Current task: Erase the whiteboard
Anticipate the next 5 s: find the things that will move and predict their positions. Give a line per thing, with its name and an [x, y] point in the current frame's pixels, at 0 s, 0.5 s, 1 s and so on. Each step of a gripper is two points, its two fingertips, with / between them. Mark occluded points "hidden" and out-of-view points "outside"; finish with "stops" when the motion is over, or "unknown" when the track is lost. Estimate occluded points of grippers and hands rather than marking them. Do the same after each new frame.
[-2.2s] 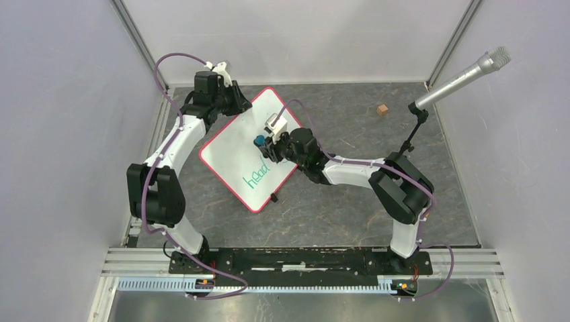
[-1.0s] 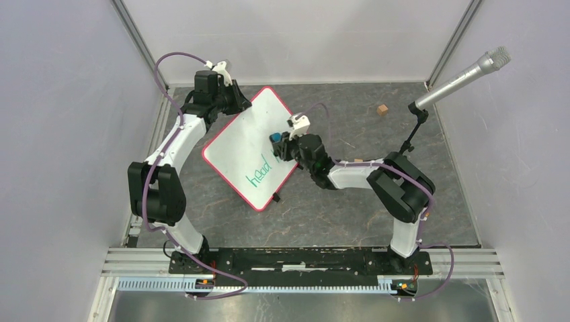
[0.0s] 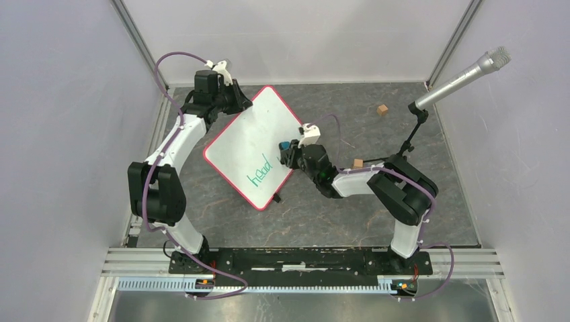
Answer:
blue eraser: [285, 150] [280, 152] [266, 156] [259, 160] [270, 152] [273, 151] [269, 155] [263, 162] [266, 164] [275, 162] [251, 174]
robot's right gripper: [282, 152]/[286, 151] [278, 152]/[282, 151] [274, 155]/[279, 154] [248, 165]/[252, 162] [283, 149]/[288, 148] [239, 167]/[243, 163] [265, 157]/[270, 155] [272, 158]/[277, 156] [250, 171]/[255, 168] [278, 162]/[283, 160] [244, 174]/[249, 172]

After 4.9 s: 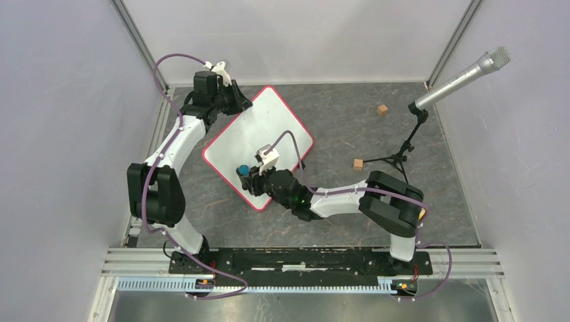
blue eraser: [244, 175] [278, 168] [259, 175] [278, 170] [258, 176] [261, 177] [269, 173] [259, 182] [268, 177] [272, 175] [271, 168]
robot's right gripper: [242, 175]/[247, 172] [278, 169]/[283, 167] [247, 180]/[252, 177] [276, 171]/[282, 169] [258, 175]/[263, 172] [258, 178]/[264, 175] [266, 174]/[272, 171] [256, 183]/[261, 180] [268, 177]/[273, 175] [264, 180]/[270, 177] [272, 168]/[278, 166]

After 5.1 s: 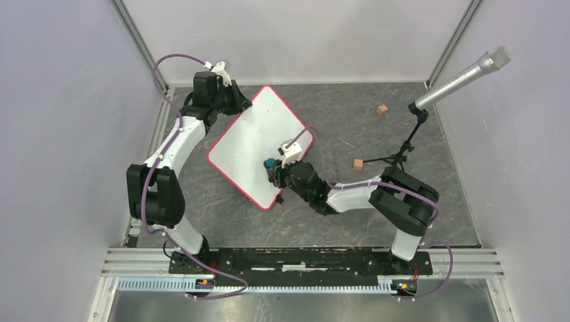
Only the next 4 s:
blue eraser: [271, 167] [254, 172] [262, 165] [259, 151] [266, 117] [297, 142] [322, 168] stops
robot's left gripper: [249, 104]/[251, 104] [246, 107]/[249, 107] [242, 113]/[245, 112] [241, 113]/[245, 112] [241, 113]/[244, 113] [242, 115]/[245, 114] [235, 122]/[254, 118] [227, 113]/[249, 110] [257, 120]/[276, 134]
robot's right gripper: [267, 170]/[273, 167] [247, 177]/[252, 173] [269, 163]/[275, 160] [246, 151]/[251, 148] [266, 118]/[273, 116] [296, 141]/[302, 139] [329, 183]/[336, 180] [332, 193]/[350, 184] [339, 175]/[363, 165]

